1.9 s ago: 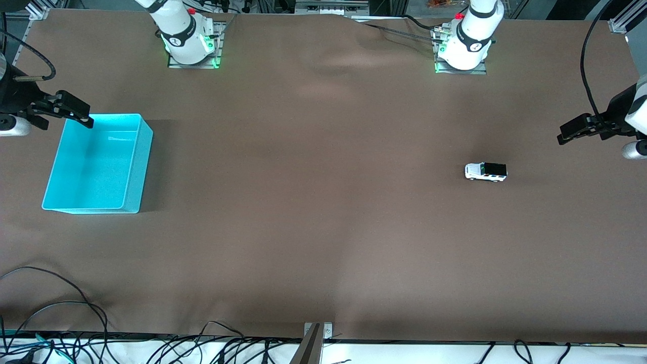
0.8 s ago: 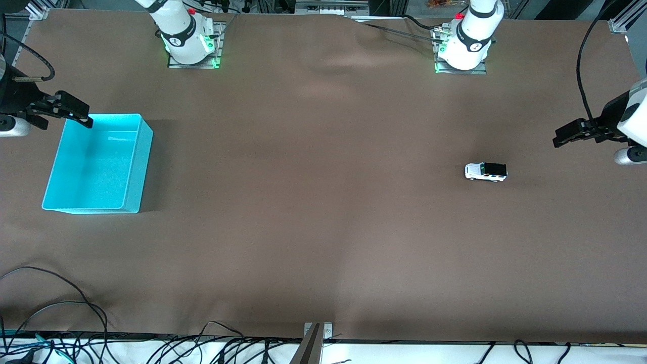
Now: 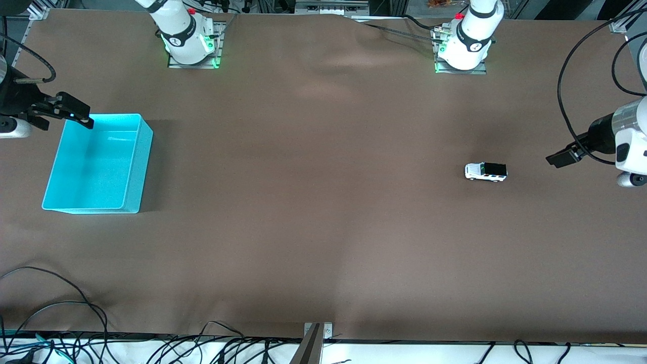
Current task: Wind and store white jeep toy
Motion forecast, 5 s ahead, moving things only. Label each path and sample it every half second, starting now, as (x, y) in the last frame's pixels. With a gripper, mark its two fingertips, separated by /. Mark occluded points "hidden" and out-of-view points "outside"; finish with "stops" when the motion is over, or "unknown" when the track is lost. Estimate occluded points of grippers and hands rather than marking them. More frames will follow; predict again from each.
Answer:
white toy jeep with black roof: (485, 172) (485, 172) (485, 172) (485, 172) (485, 172) (479, 172) (467, 173) (461, 172) (470, 173) (482, 174) (500, 176)
robot's left gripper: (549, 159)/(578, 140) (542, 177)/(554, 147) (522, 185)/(523, 154) (502, 184)/(498, 158) (493, 183)/(489, 159) (488, 179)/(486, 166) (470, 179)/(468, 166) (458, 178)/(456, 165) (466, 178)/(464, 165) (487, 180)/(485, 167) (507, 181)/(505, 168)

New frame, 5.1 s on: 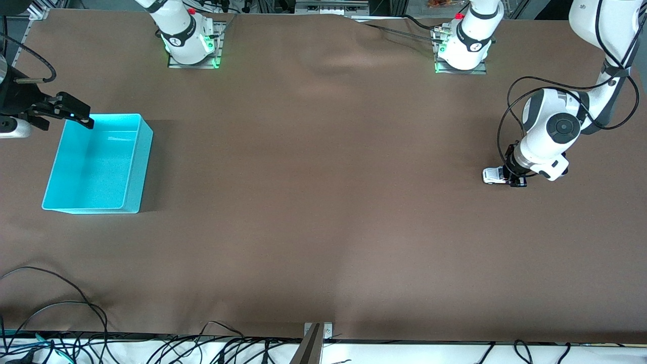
white toy jeep with black roof: (503, 176) (494, 176) (486, 175) (469, 173) (447, 170) (422, 167) (388, 163) (354, 159) (326, 156) (306, 153) (296, 153)
robot's left gripper: (508, 181)/(505, 168) (526, 195)/(521, 170) (549, 193)/(549, 164) (568, 191)/(578, 162) (577, 189)/(604, 167) (592, 175)/(629, 164) (588, 168)/(629, 168) (583, 162)/(624, 164) (577, 162)/(618, 164) (574, 161)/(615, 164) (571, 161)/(611, 164)

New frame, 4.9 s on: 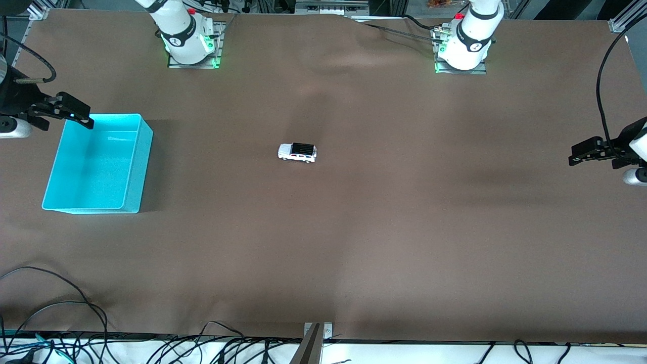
robot's left gripper: (572, 161)/(612, 164) (571, 161)/(611, 164) (568, 162)/(608, 164) (568, 162)/(608, 164) (567, 161)/(606, 164) (565, 161)/(605, 164) (563, 161)/(602, 164) (560, 161)/(599, 164) stops
robot's right gripper: (49, 126)/(90, 125) (47, 126)/(88, 125) (45, 129)/(86, 129) (55, 128)/(94, 129) (101, 148)/(135, 153) (151, 149)/(179, 158) (187, 142)/(210, 159) (218, 138)/(229, 163) (245, 132)/(247, 159) (268, 126)/(267, 153) (293, 136)/(291, 161)

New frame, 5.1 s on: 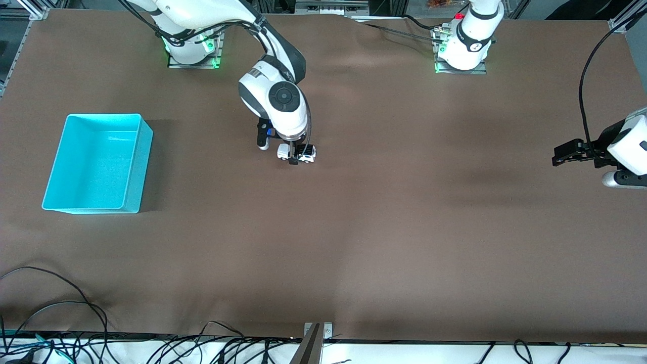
white toy jeep with black roof: (296, 153) (296, 153) (296, 153) (296, 153) (295, 157) (286, 165) (260, 174) (241, 176) (220, 165) (193, 151) (162, 142)
robot's right gripper: (297, 134)/(295, 160) (300, 136)/(298, 160) (295, 140)/(293, 165) (297, 144)/(296, 168) (299, 152)/(298, 165) (290, 159)/(288, 173) (265, 171)/(260, 186) (245, 169)/(240, 185) (221, 158)/(220, 175) (190, 143)/(194, 160) (158, 135)/(165, 149)

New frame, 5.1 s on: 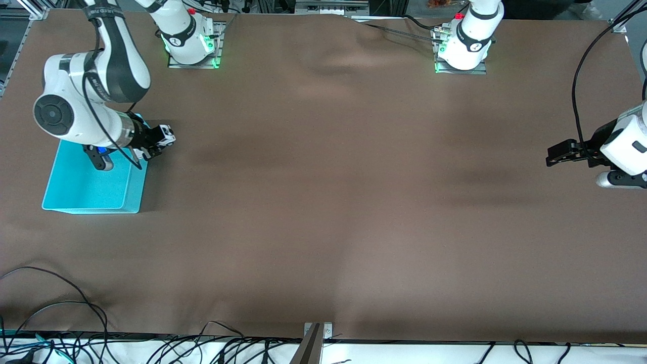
white toy jeep with black roof: (156, 140) (112, 139) (102, 142) (99, 142) (100, 143) (102, 144) stops
robot's right gripper: (151, 134)/(158, 148) (106, 132)/(117, 144) (96, 136)/(108, 146) (92, 137)/(105, 145) (93, 138)/(106, 144) (95, 138)/(108, 144) (92, 127)/(116, 137) (80, 120)/(107, 130) (71, 122)/(97, 134) (51, 118)/(82, 128) (50, 120)/(85, 126)

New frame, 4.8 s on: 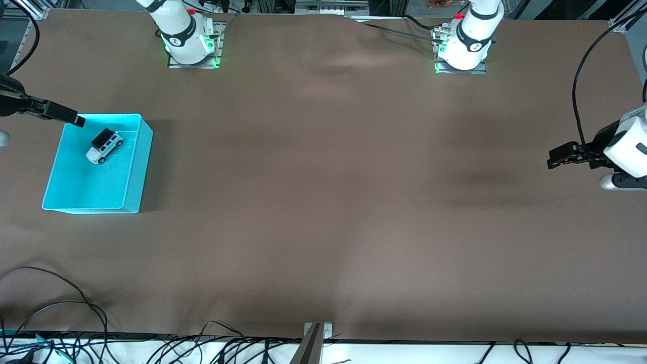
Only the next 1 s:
robot's right gripper: (48, 115)/(82, 123) (65, 122)/(104, 125) (70, 124)/(109, 126)

